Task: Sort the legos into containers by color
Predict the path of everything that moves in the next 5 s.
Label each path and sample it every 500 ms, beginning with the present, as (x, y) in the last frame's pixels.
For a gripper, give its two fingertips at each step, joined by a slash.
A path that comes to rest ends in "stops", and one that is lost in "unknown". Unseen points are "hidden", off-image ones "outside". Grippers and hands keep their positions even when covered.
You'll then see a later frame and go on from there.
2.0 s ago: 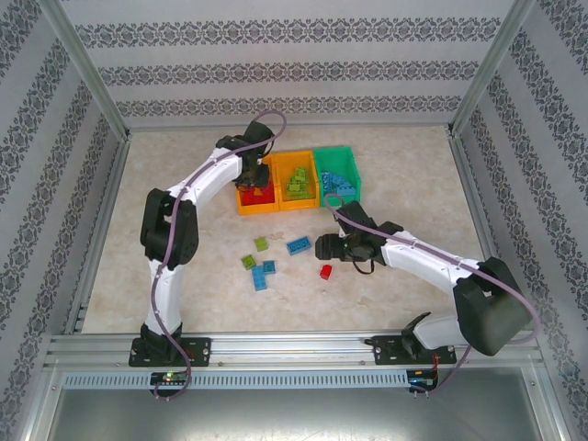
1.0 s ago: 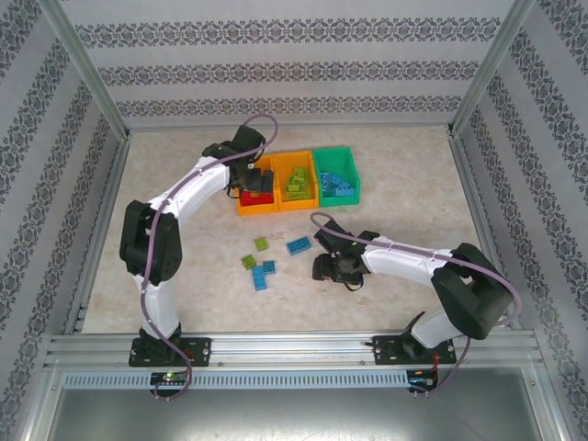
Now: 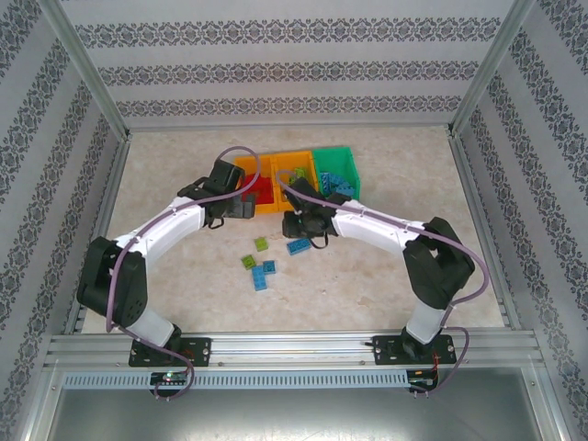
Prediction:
robot's left gripper: (214, 202)/(246, 205) (206, 217)/(239, 220) (208, 220)/(241, 223) (224, 229)/(256, 234) (242, 247)/(271, 245) (250, 250)/(274, 246) (256, 247)/(268, 245) (262, 235)/(271, 235) (289, 172)/(297, 172) (280, 172)/(298, 172) (269, 172)/(299, 171)
robot's right gripper: (290, 230)/(297, 230) (260, 185)/(266, 186) (249, 184)/(263, 189) (253, 182)/(271, 188) (293, 188)/(311, 195) (329, 199)/(348, 208) (348, 208)/(367, 219) (351, 217)/(370, 227) (330, 232)/(351, 238) (299, 248)/(327, 245) (284, 250)/(312, 240)

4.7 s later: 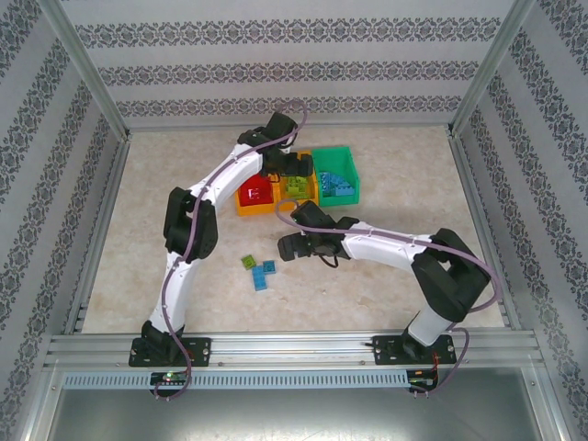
robot's left gripper: (276, 171)/(305, 171) (258, 181)/(289, 179) (234, 202)/(264, 197) (226, 217)/(257, 212) (223, 234)/(254, 228) (226, 257)/(257, 249) (229, 271)/(257, 259) (233, 270)/(250, 262) (243, 259)/(252, 255) (278, 179)/(288, 177) (281, 169)/(303, 164)
robot's right gripper: (286, 249)/(316, 242) (286, 251)/(312, 241) (292, 246)/(311, 239) (326, 183)/(345, 185) (325, 175)/(346, 180) (318, 176)/(343, 182) (321, 180)/(346, 187) (325, 187)/(351, 194) (330, 189)/(357, 197) (325, 215)/(352, 220) (316, 226)/(344, 228)

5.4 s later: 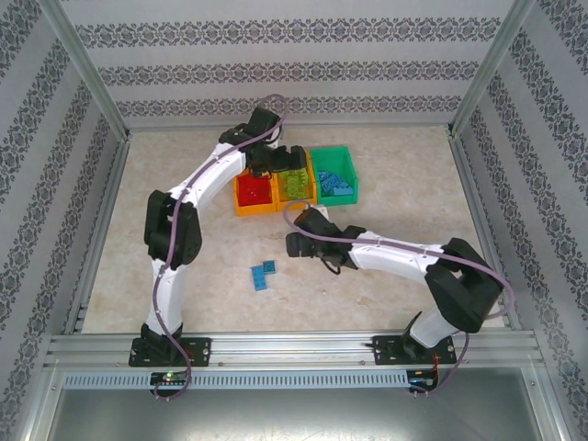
small blue brick: (269, 266) hidden hidden hidden hidden hidden hidden hidden hidden hidden (338, 168)
robot's left gripper: (271, 170)/(300, 164) (246, 188)/(275, 181) (236, 199)/(265, 191) (234, 205)/(263, 197) (231, 207)/(261, 200) (227, 212)/(256, 204) (221, 220)/(251, 212) (223, 240)/(254, 234) (237, 267)/(268, 265) (240, 281)/(270, 278) (246, 280)/(259, 280)
robot's right gripper: (294, 243)/(322, 240) (265, 261)/(292, 254) (270, 268)/(295, 261) (294, 259)/(321, 255) (285, 262)/(311, 260) (294, 264)/(306, 264) (302, 233)/(312, 233) (331, 175)/(340, 176) (329, 168)/(343, 172) (324, 171)/(345, 179) (341, 184)/(364, 192)

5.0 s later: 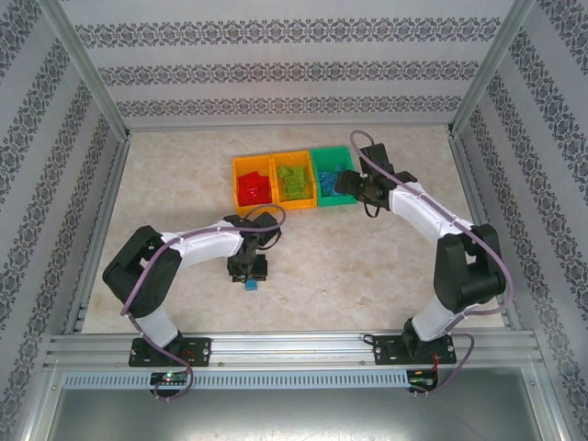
long blue brick: (251, 279) (275, 253) (312, 201) hidden hidden hidden (327, 167) stops
robot's left gripper: (246, 280)/(258, 280) (270, 256)/(280, 257) (311, 199)/(320, 199) (324, 179)/(331, 178) (325, 171)/(344, 167) (314, 179)/(340, 175) (247, 182)/(280, 189) (196, 191)/(232, 195) (175, 202)/(209, 205) (178, 209)/(210, 212) (175, 205)/(206, 206)
robot's right gripper: (343, 185)/(365, 193) (369, 201)/(392, 212) (368, 215)/(389, 226) (371, 227)/(392, 239) (373, 228)/(394, 241) (373, 227)/(400, 242) (387, 208)/(420, 215) (391, 201)/(423, 207) (386, 203)/(418, 206) (383, 200)/(415, 202) (383, 200)/(414, 202)

